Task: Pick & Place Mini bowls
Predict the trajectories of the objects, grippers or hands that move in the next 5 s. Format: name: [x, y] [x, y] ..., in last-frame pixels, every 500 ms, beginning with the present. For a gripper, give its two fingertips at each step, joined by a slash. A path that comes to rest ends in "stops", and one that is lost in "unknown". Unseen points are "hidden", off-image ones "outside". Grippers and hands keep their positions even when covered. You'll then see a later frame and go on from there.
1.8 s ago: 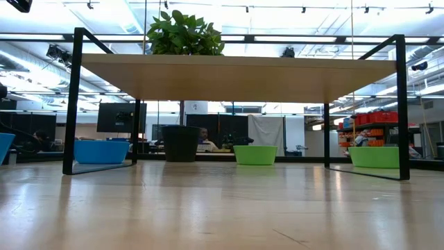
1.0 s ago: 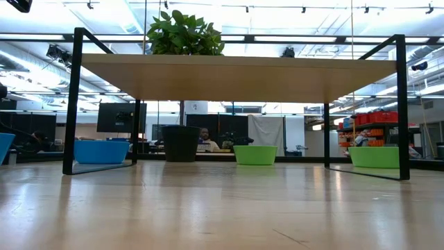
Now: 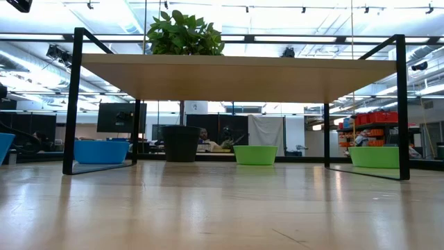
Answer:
green plastic bowl: hidden hidden hidden hidden hidden [440, 125] [417, 64] [354, 14] [314, 15] [297, 26] [289, 41]
robot's right gripper: outside outside outside outside outside outside outside outside outside outside [294, 15]/[294, 15]

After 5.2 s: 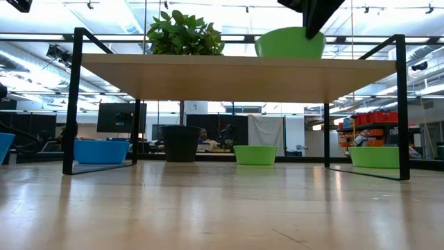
green plastic bowl: [290, 47] [294, 47] [289, 43] [291, 44] [297, 49] [300, 51] stops
robot's right gripper: [291, 23]/[291, 23] [294, 23]/[294, 23] [288, 19]/[288, 19] [290, 17]/[290, 17] [303, 30]/[303, 30] [306, 29]/[300, 31] [307, 25]/[300, 27] [312, 14]/[300, 20] outside outside/[332, 4] [331, 18]/[334, 24]

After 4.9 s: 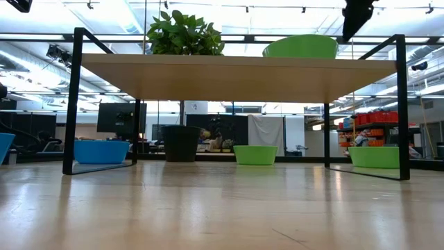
robot's right gripper: [331, 15]/[333, 22] [327, 32]/[338, 36] [329, 37]/[341, 39] [346, 49]/[352, 50] [373, 75]/[370, 75] [372, 92]/[366, 92] [368, 104]/[364, 104] [354, 112]/[352, 111] [354, 119]/[356, 119] [347, 123]/[351, 122] [339, 122]/[345, 122]

